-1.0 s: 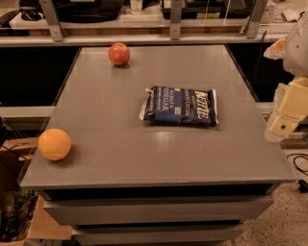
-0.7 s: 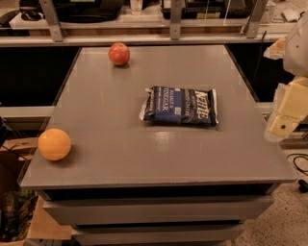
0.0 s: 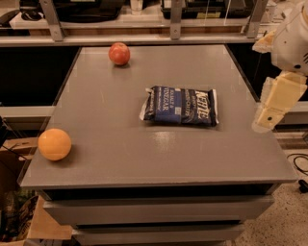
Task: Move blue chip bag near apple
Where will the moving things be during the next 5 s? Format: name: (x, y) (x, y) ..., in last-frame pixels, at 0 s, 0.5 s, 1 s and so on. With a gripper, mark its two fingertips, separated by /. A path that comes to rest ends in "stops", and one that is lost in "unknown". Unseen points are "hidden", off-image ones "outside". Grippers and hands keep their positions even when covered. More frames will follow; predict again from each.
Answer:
blue chip bag: (180, 106) (180, 106) (180, 106) (180, 106) (180, 106) (180, 106) (180, 106) (184, 104) (190, 99) (195, 88) (199, 80)
robot gripper: (260, 129)/(254, 48) (240, 118)/(232, 44) (223, 114)/(214, 47) (208, 114)/(198, 54) (195, 120)/(186, 64) (183, 125)/(176, 75) (177, 129)/(171, 87) (177, 120)/(175, 93) (182, 107)/(182, 96) (189, 95)/(189, 87) (193, 87)/(192, 80)

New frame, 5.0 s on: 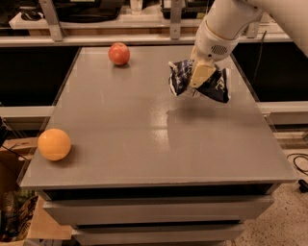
blue chip bag: (199, 80) (194, 71) (185, 59) (176, 50) (167, 46) (164, 46) (162, 46) (160, 47) (159, 47) (159, 47) (157, 49)
robot gripper: (193, 87)/(192, 80) (189, 78)/(188, 71) (181, 67)/(180, 60) (172, 57)/(171, 50) (164, 53)/(163, 46) (160, 53)/(159, 46) (158, 53)/(157, 47) (155, 53)/(155, 47) (154, 54)/(154, 48) (154, 53)/(154, 47) (156, 59)/(155, 43)

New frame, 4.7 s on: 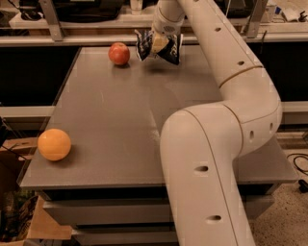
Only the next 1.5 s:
blue chip bag: (159, 46) (156, 51) stops
robot gripper: (154, 53)/(154, 47) (157, 63)/(155, 42) (157, 66)/(156, 40) (157, 66)/(156, 39)

